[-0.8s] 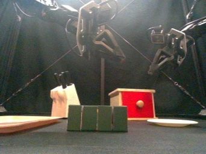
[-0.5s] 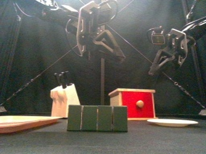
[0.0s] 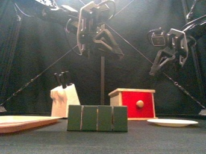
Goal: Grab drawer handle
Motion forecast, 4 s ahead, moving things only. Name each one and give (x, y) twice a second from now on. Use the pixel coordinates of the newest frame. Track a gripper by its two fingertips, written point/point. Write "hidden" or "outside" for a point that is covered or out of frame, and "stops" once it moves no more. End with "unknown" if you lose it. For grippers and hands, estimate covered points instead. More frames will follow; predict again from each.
robot's left gripper: (120, 55)/(122, 51) (115, 64)/(117, 61) (111, 68)/(114, 65) (112, 68)/(114, 65) (113, 69)/(115, 67) (117, 82)/(120, 80) (112, 89)/(115, 88) stops
robot's right gripper: (152, 66)/(153, 71) (151, 68)/(153, 73) (149, 71)/(152, 76) (150, 74)/(153, 78) (147, 74)/(151, 78) (146, 84)/(152, 87) (138, 86)/(151, 91) (132, 94)/(145, 97) (132, 100)/(146, 102)

